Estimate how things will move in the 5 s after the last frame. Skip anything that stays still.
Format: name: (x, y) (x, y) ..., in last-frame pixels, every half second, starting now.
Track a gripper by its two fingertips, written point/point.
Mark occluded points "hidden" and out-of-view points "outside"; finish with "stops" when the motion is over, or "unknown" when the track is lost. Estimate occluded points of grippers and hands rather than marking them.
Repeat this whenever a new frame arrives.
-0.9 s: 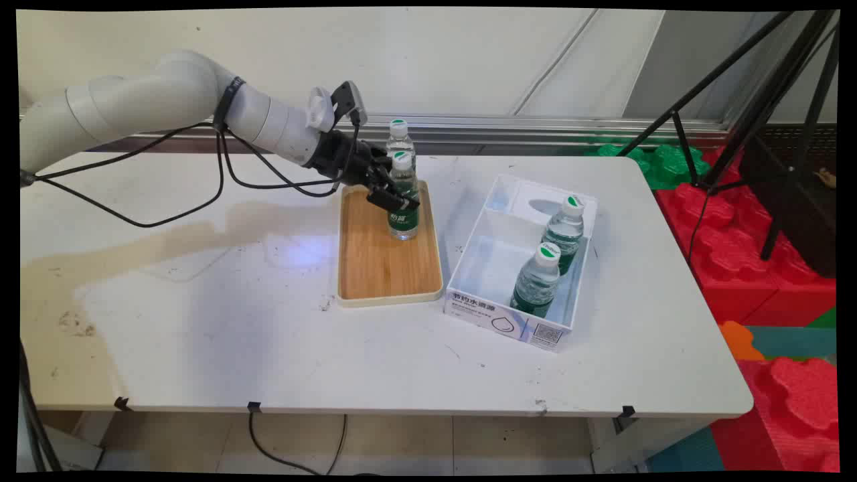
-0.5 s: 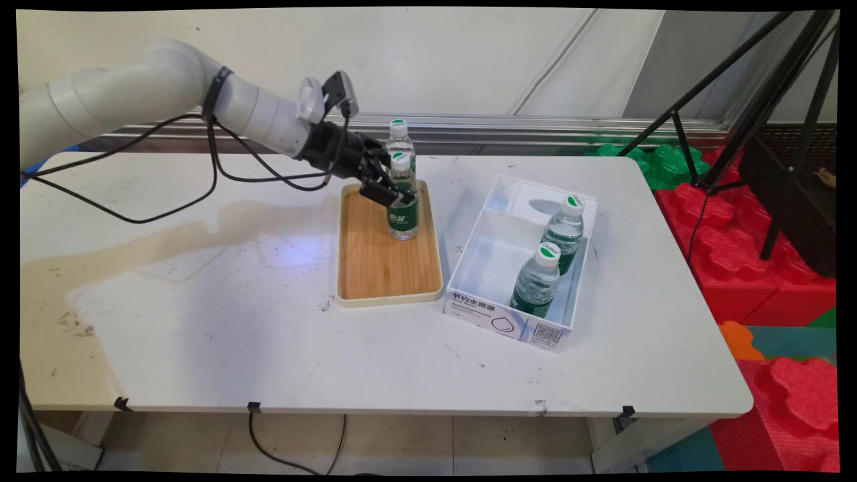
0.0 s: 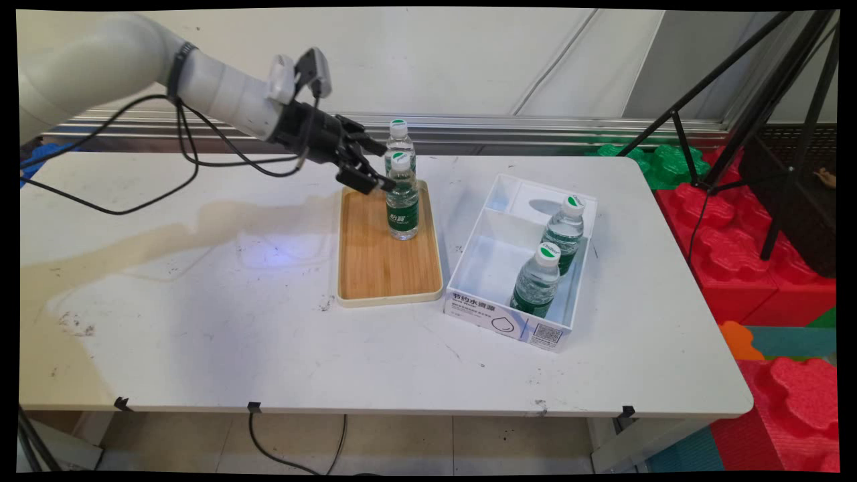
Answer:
black robot gripper: (394, 186)/(387, 151) (372, 167)/(367, 128) (362, 166)/(362, 123) (364, 178)/(369, 130) (386, 214)/(394, 160) (431, 244)/(436, 188) (473, 265)/(474, 210) (507, 286)/(504, 235) (532, 301)/(526, 250) (543, 305)/(539, 257) (555, 298)/(549, 266)

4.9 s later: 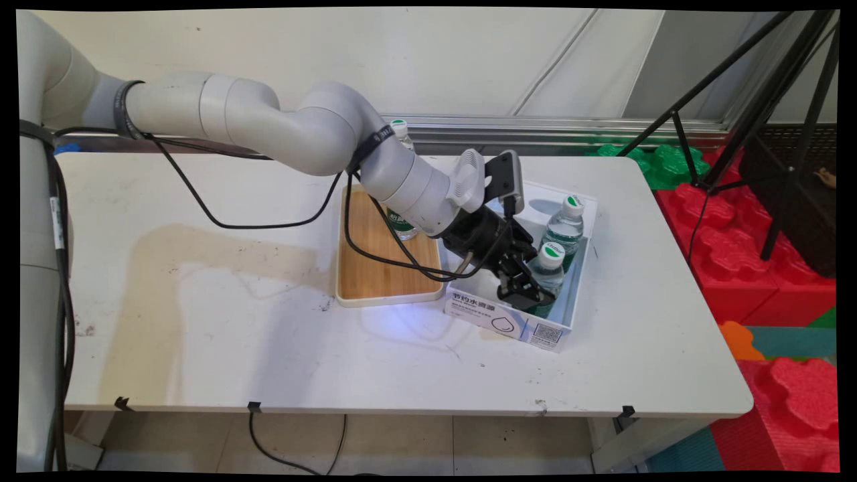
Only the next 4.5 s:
water bottle with green label: (541, 287) (542, 284) (540, 268) (528, 244) (491, 215) (454, 188) (413, 196) (409, 211) (411, 227) (412, 244)
black robot gripper: (554, 299)/(549, 266) (556, 295)/(550, 264) (555, 279)/(549, 246) (542, 252)/(537, 219) (504, 223)/(500, 188) (465, 196)/(462, 160) (422, 201)/(422, 168) (418, 216)/(418, 184) (421, 233)/(419, 201) (423, 249)/(420, 218)

